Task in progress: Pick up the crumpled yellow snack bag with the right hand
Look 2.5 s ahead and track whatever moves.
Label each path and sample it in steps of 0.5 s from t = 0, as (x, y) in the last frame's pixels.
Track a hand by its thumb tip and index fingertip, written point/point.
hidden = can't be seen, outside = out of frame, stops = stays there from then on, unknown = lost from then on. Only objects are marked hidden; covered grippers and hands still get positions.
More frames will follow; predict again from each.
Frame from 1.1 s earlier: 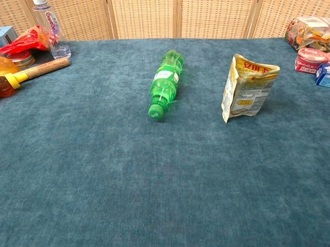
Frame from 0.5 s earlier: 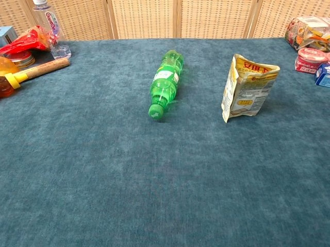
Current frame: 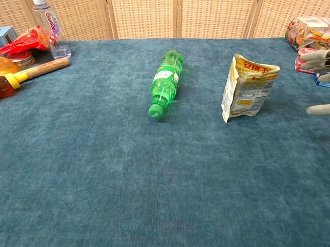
crumpled yellow snack bag: (247, 88) (247, 88) (247, 88) (246, 88) (246, 89) (239, 87)
right robot hand: (307, 111)/(301, 57) (277, 105)/(275, 61) (253, 100)/(255, 61) (234, 96)/(239, 61) (229, 90)/(241, 72) (232, 70)/(238, 60)

